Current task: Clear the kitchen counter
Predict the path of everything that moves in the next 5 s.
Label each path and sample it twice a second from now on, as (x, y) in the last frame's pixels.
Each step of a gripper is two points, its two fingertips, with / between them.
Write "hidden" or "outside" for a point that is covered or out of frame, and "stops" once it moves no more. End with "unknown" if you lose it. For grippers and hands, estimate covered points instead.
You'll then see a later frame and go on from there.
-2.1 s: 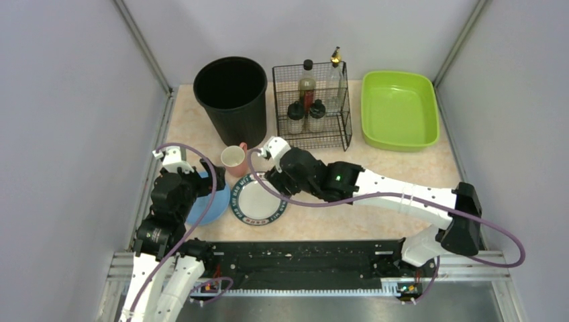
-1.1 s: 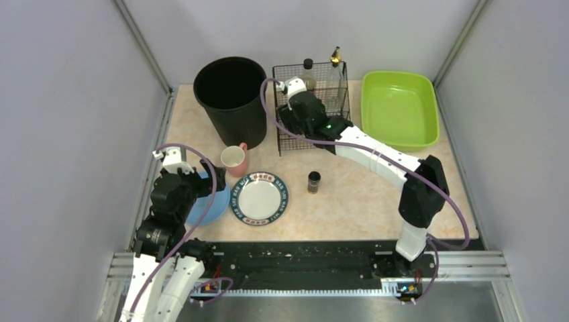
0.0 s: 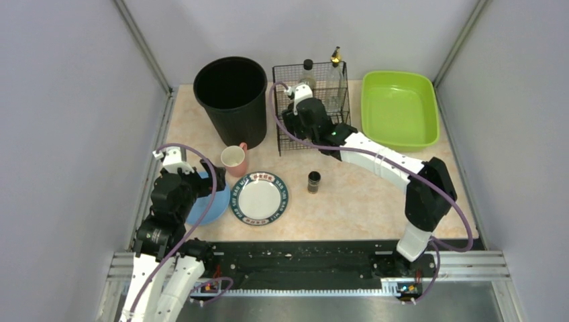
small brown spice shaker: (314, 182) (314, 182) (314, 182) (314, 182) (314, 182) (314, 182) (314, 182) (314, 182) (314, 182) (315, 171) (316, 150)
right gripper: (291, 134)/(284, 114) (285, 132)/(278, 113) (283, 134)/(275, 115) (284, 134)/(276, 115) (288, 125)/(280, 103) (300, 136)/(292, 112) (314, 169)/(304, 148) (312, 185)/(301, 163) (312, 187)/(301, 165) (314, 175)/(303, 154) (315, 153)/(305, 134)

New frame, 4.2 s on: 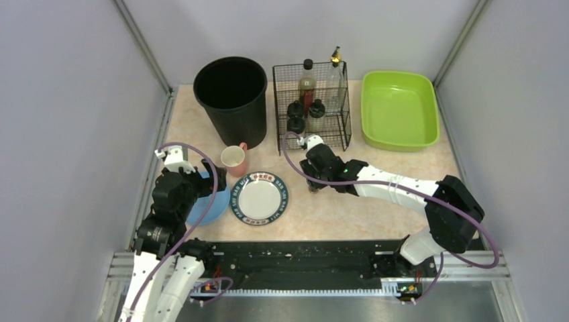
small brown spice shaker: (314, 182) (315, 161) (316, 140) (317, 123) (318, 127) stops
right gripper: (313, 187)/(302, 165) (314, 165)/(304, 145) (315, 143)/(305, 124) (317, 125)/(307, 107) (319, 129)/(308, 111) (321, 126)/(312, 106) (319, 147)/(313, 122) (311, 181)/(303, 166) (302, 200)/(294, 192) (290, 201)/(288, 198) (277, 201)/(284, 204)

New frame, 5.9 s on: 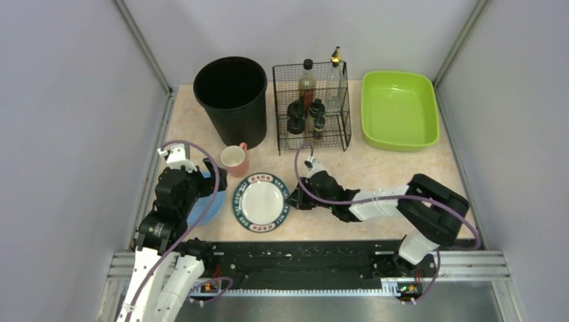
white plate with patterned green rim: (261, 203) (295, 176) (342, 126) (386, 100) (394, 101) (391, 106) stops
left gripper: (207, 158)/(225, 169) (209, 158)/(227, 170) (210, 163)/(233, 174) (211, 165)/(235, 176) (211, 166)/(235, 177) (212, 166)/(236, 178) (212, 166)/(236, 178) (211, 165)/(236, 177) (210, 165)/(235, 177) (205, 165)/(229, 175) (198, 166)/(220, 173)
right gripper: (285, 201)/(292, 205) (320, 178)/(327, 185) (365, 138)/(371, 147) (401, 116)/(406, 124) (405, 116)/(410, 123) (401, 118)/(407, 126) (400, 116)/(405, 128) (403, 110)/(410, 127) (396, 108)/(405, 123) (326, 139)/(337, 152) (270, 187)/(284, 196)

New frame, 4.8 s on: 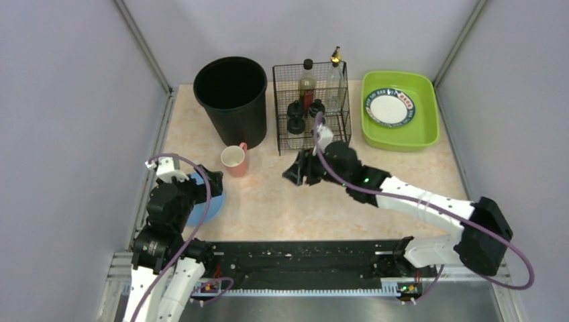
blue plate: (196, 198) (196, 198) (196, 198) (194, 199) (196, 208) (218, 211) (265, 195) (328, 150) (379, 111) (396, 90) (392, 97)
right gripper: (283, 174)/(298, 185) (251, 207)/(263, 213) (225, 195)/(235, 202) (215, 190)/(223, 201) (218, 195)/(224, 202) (242, 199)/(248, 206) (290, 188)/(296, 197) (353, 156)/(358, 167) (394, 128)/(400, 136) (407, 107)/(412, 114) (402, 109)/(407, 117)

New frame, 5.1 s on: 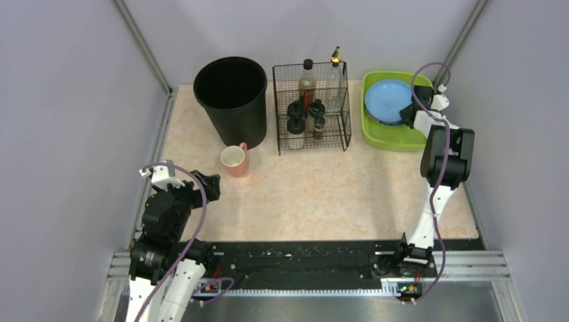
pink mug: (235, 160) (235, 160) (235, 160) (235, 160) (235, 160) (235, 160) (235, 160) (235, 162) (236, 164) (248, 169) (282, 163)
right gripper: (400, 112)/(405, 120) (398, 104)/(409, 122) (386, 104)/(398, 120) (345, 114)/(354, 123) (298, 141)/(309, 150) (252, 148)/(262, 157) (241, 151)/(247, 160) (238, 155)/(245, 162) (240, 159)/(248, 165) (253, 164)/(261, 170) (289, 159)/(296, 167)

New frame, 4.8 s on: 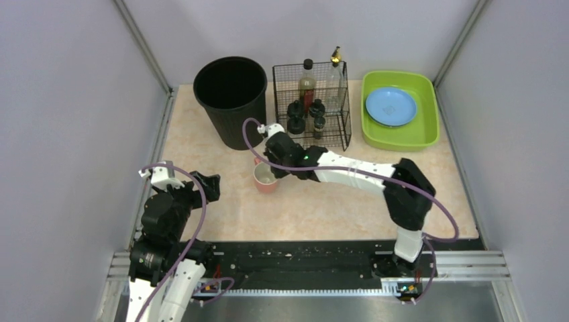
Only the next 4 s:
pink mug: (266, 176) (317, 135) (386, 113) (396, 122) (397, 127) stops
right gripper: (272, 171)/(279, 177) (326, 133)/(333, 145) (392, 115)/(396, 124) (400, 120)/(406, 128) (400, 124)/(406, 132) (398, 122)/(407, 133) (389, 109)/(403, 124) (363, 124)/(369, 122) (335, 168)/(329, 149)

